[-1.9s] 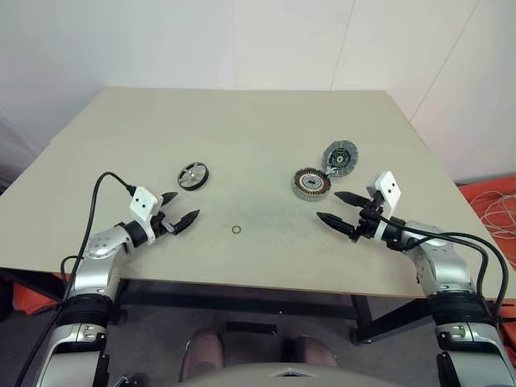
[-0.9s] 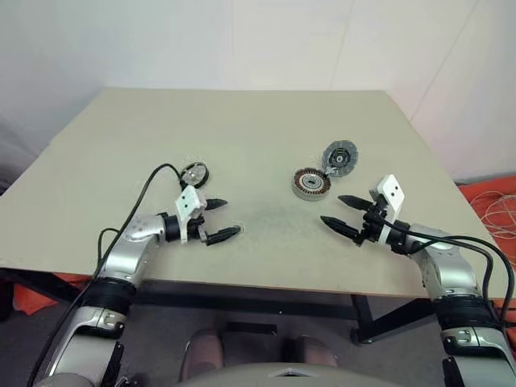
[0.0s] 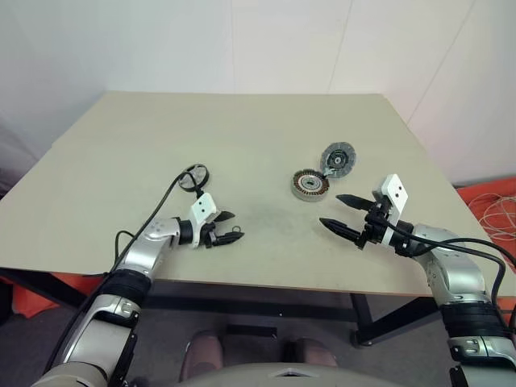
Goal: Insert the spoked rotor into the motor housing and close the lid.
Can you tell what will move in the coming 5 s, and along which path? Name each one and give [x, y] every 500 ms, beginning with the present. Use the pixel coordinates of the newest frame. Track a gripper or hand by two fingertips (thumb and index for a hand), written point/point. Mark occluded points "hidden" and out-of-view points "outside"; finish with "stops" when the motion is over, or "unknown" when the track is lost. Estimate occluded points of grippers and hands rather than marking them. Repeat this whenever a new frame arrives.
small metal ring: [236, 230] [235, 225] [202, 213] [177, 210] stops
motor housing with copper coils: [310, 185] [310, 185] [310, 185] [310, 185] [309, 185] [308, 185] [308, 185] [308, 185] [309, 183] [293, 181] [277, 196]
left gripper: [235, 215]/[244, 234] [236, 219]/[239, 226] [203, 209]/[206, 213] [175, 203]/[182, 208] [176, 200]/[188, 211] [177, 197]/[194, 213] [181, 203]/[198, 223] [182, 206]/[199, 227] [181, 205]/[199, 226] [177, 207]/[195, 228] [174, 208]/[193, 229]
right gripper: [335, 196]/[318, 218] [334, 193]/[318, 215] [333, 193]/[317, 216] [330, 193]/[314, 217] [326, 188]/[313, 215] [322, 183]/[312, 213] [310, 176]/[313, 211] [304, 178]/[311, 205] [304, 183]/[308, 198] [292, 183]/[296, 195] [278, 195]/[282, 208]

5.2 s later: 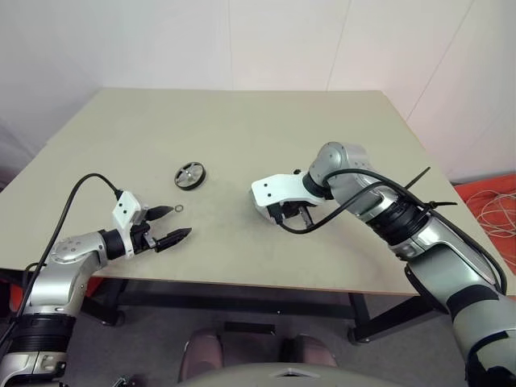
small metal ring: [179, 208] [179, 208] [180, 208] [180, 208] [180, 208] [191, 195] [231, 145] stops
motor housing with copper coils: [272, 206] [254, 219] stops
left gripper: [174, 208]/[192, 229] [174, 208]/[192, 228] [172, 205]/[191, 223] [167, 199]/[189, 212] [172, 203]/[192, 211] [178, 207]/[184, 209] [180, 207]/[183, 209] [184, 207]/[187, 209] [183, 199]/[185, 201] [176, 195]/[191, 204] [172, 195]/[195, 208]
right gripper: [272, 204]/[277, 217] [267, 204]/[279, 230] [281, 200]/[287, 233] [303, 191]/[301, 224] [317, 189]/[307, 217] [319, 188]/[309, 216] [318, 189]/[308, 217] [318, 189]/[308, 218] [321, 191]/[310, 218] [323, 192]/[311, 218] [325, 193]/[312, 218]

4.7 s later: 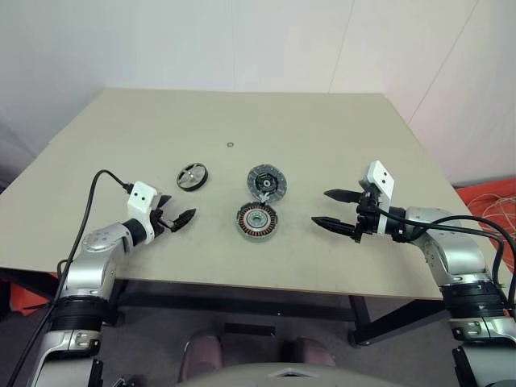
small metal ring: [231, 145] [231, 145] [228, 161] [225, 177] [221, 199] [220, 202] [219, 203] stops
left gripper: [173, 196]/[196, 209] [171, 195]/[194, 208] [173, 189]/[196, 203] [174, 184]/[198, 198] [173, 181]/[198, 197] [185, 191]/[207, 207] [198, 196]/[219, 212] [210, 193]/[231, 209] [215, 195]/[236, 211] [219, 199]/[230, 207] [221, 202]/[227, 208]
right gripper: [323, 193]/[311, 218] [326, 193]/[313, 219] [331, 195]/[317, 218] [336, 196]/[320, 218] [339, 198]/[323, 218] [339, 198]/[323, 218] [340, 199]/[324, 219] [342, 201]/[325, 221] [343, 200]/[326, 220] [343, 199]/[327, 219] [339, 200]/[324, 221]
human hand: outside outside outside outside [224, 199]/[218, 197] [372, 186]/[365, 181] outside outside outside outside outside

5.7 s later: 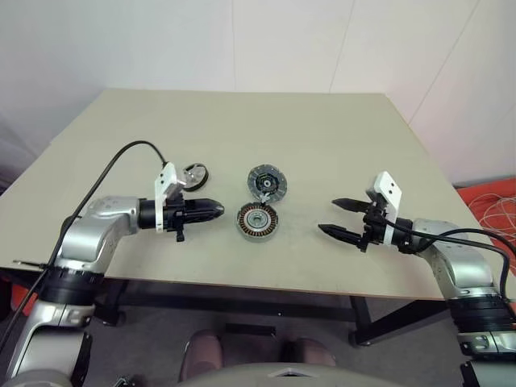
small metal ring: [220, 209] [251, 211] [262, 215] [265, 216] [267, 217] [267, 219] [262, 219] [262, 219] [260, 219] stops
left gripper: [223, 206]/[224, 211] [252, 207]/[254, 214] [264, 211]/[265, 218] [267, 212]/[269, 219] [269, 211]/[270, 220] [269, 206]/[269, 223] [260, 180]/[263, 209] [202, 194]/[214, 216] [195, 199]/[209, 221] stops
right gripper: [331, 202]/[318, 225] [321, 202]/[307, 227] [321, 203]/[307, 228] [322, 204]/[308, 229] [322, 204]/[308, 230] [322, 204]/[309, 230] [321, 198]/[306, 223] [285, 202]/[278, 225] [256, 202]/[256, 206] [257, 209]/[257, 212] [256, 219]/[256, 222]

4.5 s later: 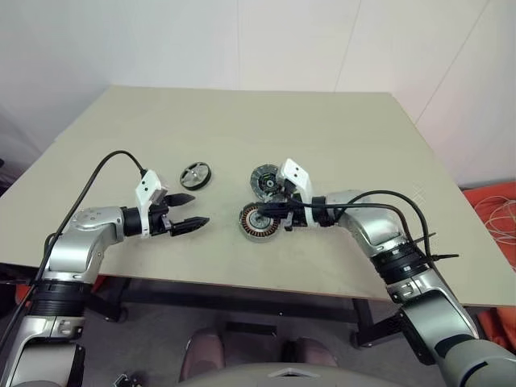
spoked rotor: [195, 176] [191, 177] [191, 177] [191, 177] [191, 177] [192, 177] [198, 175] [204, 173] stops
left gripper: [196, 198]/[210, 219] [196, 200]/[210, 221] [195, 199]/[210, 220] [195, 198]/[210, 218] [178, 183]/[199, 196] [187, 198]/[198, 185] [194, 193]/[198, 176] [195, 183]/[197, 172] [196, 180]/[195, 172] [196, 183]/[195, 174] [196, 187]/[195, 176]
right gripper: [257, 209]/[257, 212] [256, 219]/[256, 222] [248, 200]/[248, 203] [248, 211]/[248, 215] [271, 212]/[271, 215] [302, 207]/[300, 231] [310, 204]/[307, 234] [310, 202]/[307, 234] stops

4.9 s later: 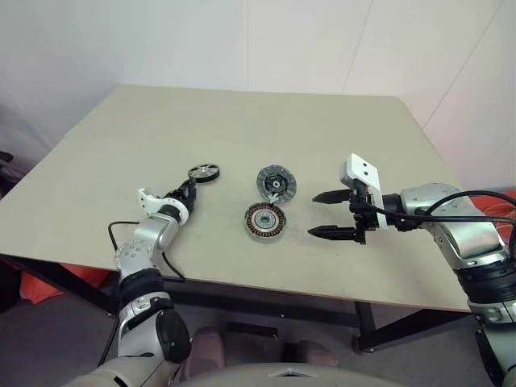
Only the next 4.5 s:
small metal ring: [265, 219] [268, 219] [273, 218] [277, 218] [276, 218] stops
spoked rotor: [204, 173] [207, 173] [215, 171] [221, 172] [224, 172] [226, 172] [239, 193] [259, 206] [272, 217] [272, 216]
motor housing with copper coils: [265, 221] [268, 221] [273, 220] [277, 221] [276, 221] stops
grey motor lid with circuit board: [277, 184] [280, 184] [286, 184] [290, 184] [289, 185] stops
left gripper: [195, 186]/[194, 177] [200, 190]/[198, 169] [208, 185]/[205, 162] [214, 183]/[212, 158] [216, 179]/[215, 161] [216, 174]/[216, 165] [225, 193]/[226, 187] [243, 206]/[244, 199] [257, 214]/[259, 207] [258, 210]/[260, 203]

